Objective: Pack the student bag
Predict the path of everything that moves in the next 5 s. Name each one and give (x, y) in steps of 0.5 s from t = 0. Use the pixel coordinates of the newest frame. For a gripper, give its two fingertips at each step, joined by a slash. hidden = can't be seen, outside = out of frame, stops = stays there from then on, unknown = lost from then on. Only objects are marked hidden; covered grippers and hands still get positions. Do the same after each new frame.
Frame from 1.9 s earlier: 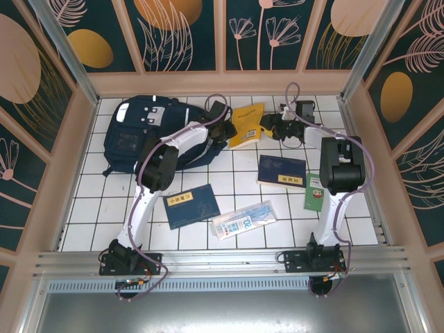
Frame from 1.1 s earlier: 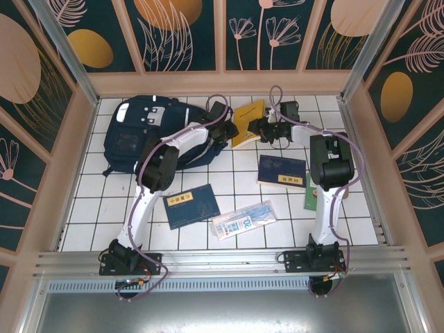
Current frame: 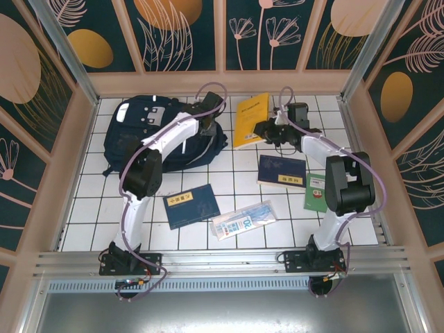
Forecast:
navy backpack: (162, 133) (162, 133) (164, 132) (166, 130) (168, 129) (171, 128) (174, 128) (175, 131) (176, 134) stops
yellow book: (251, 121) (248, 126) (231, 124) (210, 123) hidden hidden hidden hidden hidden hidden hidden
robot's left gripper: (195, 128)/(206, 129) (195, 136)/(195, 136) (187, 121)/(187, 120) (179, 103)/(180, 103) (186, 97)/(186, 97) (187, 94)/(187, 94) (182, 95)/(182, 95) (185, 99)/(185, 99) (186, 115)/(191, 113) (210, 120)/(221, 116) (235, 134)/(246, 132)
robot's right gripper: (252, 131)/(254, 132) (250, 136)/(251, 137) (239, 135)/(240, 137) (216, 134)/(218, 136) (183, 130)/(184, 132) (161, 134)/(165, 139) (173, 136)/(181, 143) (184, 140)/(192, 146) (224, 131)/(235, 138) (271, 159)/(282, 168) (285, 169)/(295, 178)

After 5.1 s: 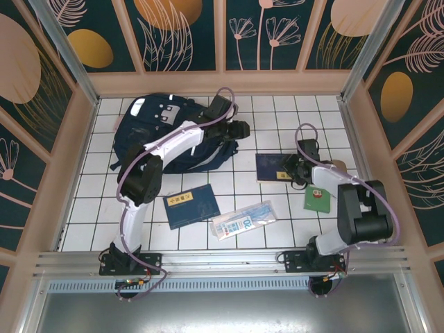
thick navy book with yellow label: (280, 168) (270, 160) (270, 160) (265, 159) (260, 158) (252, 158) (252, 158) (252, 157) (258, 157) stops
robot's left gripper: (235, 134)/(246, 132) (237, 138)/(248, 136) (247, 142)/(257, 141) (246, 149)/(256, 148) (247, 153)/(255, 150) (256, 157)/(263, 152) (239, 145)/(247, 142) (232, 148)/(240, 144) (243, 153)/(252, 150) (238, 158)/(247, 155) (241, 159)/(250, 157)
robot's right gripper: (284, 165)/(294, 174) (275, 149)/(286, 157) (278, 163)/(289, 173) (272, 160)/(281, 168) (269, 156)/(277, 163) (266, 155)/(274, 162) (262, 156)/(269, 161) (266, 157)/(269, 159) (274, 156)/(277, 158) stops

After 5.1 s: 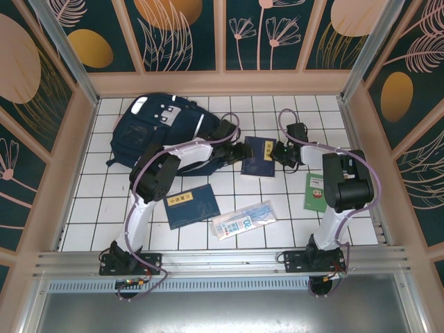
thick navy book with yellow label: (259, 157) (264, 156) (262, 152) (262, 142) (263, 136) (263, 139) (262, 142) (257, 143) (239, 136) hidden hidden
robot's left gripper: (242, 159)/(250, 157) (249, 157)/(254, 152) (254, 153)/(255, 153) (253, 140)/(254, 140) (254, 138)/(255, 138) (230, 131)/(240, 128) (203, 135)/(216, 138) (204, 138)/(205, 138) (190, 112)/(190, 112) (181, 102)/(181, 102) (184, 100)/(184, 100)
robot's right gripper: (273, 156)/(276, 158) (277, 154)/(280, 156) (273, 154)/(279, 158) (273, 143)/(280, 154) (271, 138)/(271, 140) (273, 141)/(273, 143) (271, 143)/(272, 144) (265, 143)/(265, 144) (245, 135)/(246, 136) (206, 124)/(207, 125) (174, 121)/(174, 122)

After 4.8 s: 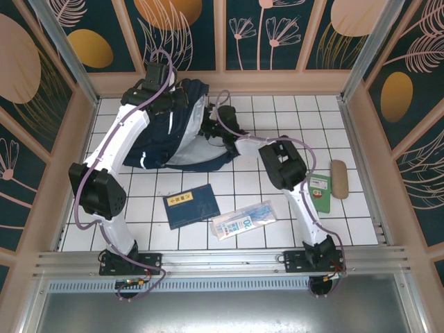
thin blue book with yellow label: (191, 206) (191, 206) (191, 206) (191, 206) (191, 206) (191, 206) (191, 206) (195, 205) (212, 198) (225, 193) (227, 191)
clear plastic stationery pouch: (243, 220) (243, 220) (243, 220) (243, 220) (243, 220) (243, 220) (243, 220) (244, 220) (248, 222) (251, 223) (255, 220)
robot's left gripper: (182, 100)/(183, 100) (183, 99)/(183, 99) (182, 101)/(182, 101) (181, 103)/(181, 103) (181, 103)/(181, 103) (181, 104)/(181, 104) (184, 121)/(193, 118) (170, 134)/(182, 129) (167, 170)/(177, 165) (187, 187)/(197, 184) (204, 190)/(214, 186)
robot's right gripper: (186, 120)/(187, 121) (164, 120)/(169, 127) (178, 125)/(187, 133) (185, 135)/(185, 135) (168, 126)/(174, 131) (187, 135)/(198, 142) (210, 159)/(220, 163) (200, 195)/(205, 195) (212, 192)/(217, 192) (227, 170)/(234, 170) (244, 180)/(254, 181)

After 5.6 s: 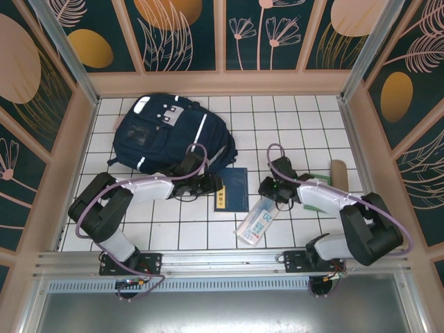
thin blue book with yellow label: (231, 189) (232, 189) (232, 189) (232, 189) (229, 184) (231, 186) (245, 175) (246, 164) (245, 151) (242, 139) (234, 133)
clear plastic stationery pouch: (261, 217) (275, 200) stops
robot's left gripper: (211, 189)/(221, 186) (216, 190)/(224, 187) (216, 190)/(223, 188) (216, 190)/(223, 188) (216, 190)/(223, 188) (215, 192)/(222, 189) (215, 157)/(225, 156) (199, 133)/(210, 133) (209, 137)/(210, 137) (201, 116)/(202, 116) (186, 97)/(186, 97)
robot's right gripper: (263, 190)/(271, 194) (271, 167)/(279, 171) (242, 192)/(251, 195) (242, 192)/(248, 195) (234, 179)/(238, 183) (242, 185)/(243, 185) (254, 175)/(255, 175) (256, 164)/(256, 164) (258, 154)/(258, 154) (253, 140)/(254, 141) (223, 127)/(223, 128)

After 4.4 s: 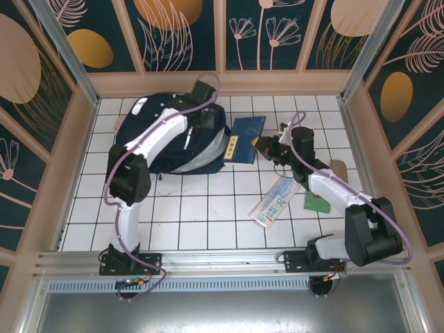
thin blue book with yellow label: (244, 140) (234, 133) hidden hidden hidden hidden hidden hidden hidden hidden hidden
small green notebook: (318, 193) (318, 193) (318, 193) (318, 193) (318, 193) (318, 193) (318, 193) (318, 193) (316, 188) (300, 170) (278, 159)
robot's left gripper: (203, 120)/(204, 120) (186, 97)/(186, 97) (184, 94)/(184, 94) (185, 91)/(185, 91) (184, 90)/(184, 90) (186, 96)/(186, 96) (192, 112)/(192, 112) (197, 118)/(197, 118) (194, 123)/(202, 120) (194, 124)/(203, 120) (220, 124)/(229, 122)
robot's right gripper: (254, 142)/(254, 143) (226, 128)/(227, 129) (194, 122)/(194, 122) (175, 123)/(176, 124) (173, 124)/(181, 130) (201, 132)/(209, 138) (254, 140)/(262, 147) (298, 169)/(307, 179) (306, 174)/(314, 184) (267, 149)/(277, 156) (264, 151)/(275, 158)

